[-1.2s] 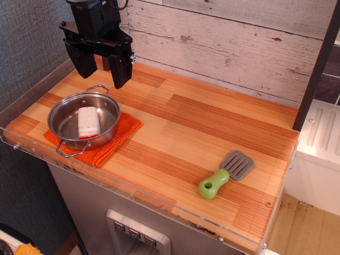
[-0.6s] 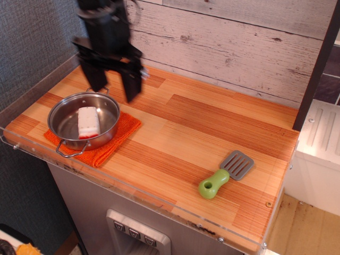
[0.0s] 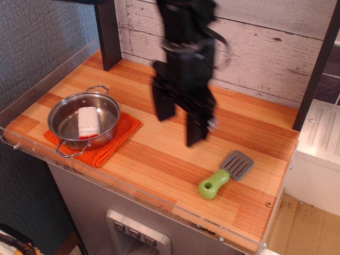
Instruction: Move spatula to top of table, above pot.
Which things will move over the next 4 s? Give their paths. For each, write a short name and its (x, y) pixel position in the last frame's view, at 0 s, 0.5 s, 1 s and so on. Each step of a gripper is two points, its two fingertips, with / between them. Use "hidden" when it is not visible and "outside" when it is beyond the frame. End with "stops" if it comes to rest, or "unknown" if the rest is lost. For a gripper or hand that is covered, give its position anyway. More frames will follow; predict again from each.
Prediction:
green-handled grey spatula: (226, 174) (226, 174) (229, 176) (230, 169) (200, 107) (182, 92) (173, 84) (170, 89) (168, 91)
black robot gripper: (166, 118)/(194, 144) (189, 157)/(214, 189) (196, 182)/(220, 209) (200, 184)/(218, 203) (177, 121)/(194, 132) (161, 102)/(174, 112) (152, 91)/(162, 101) (136, 84)/(156, 98) (122, 87)/(150, 103)

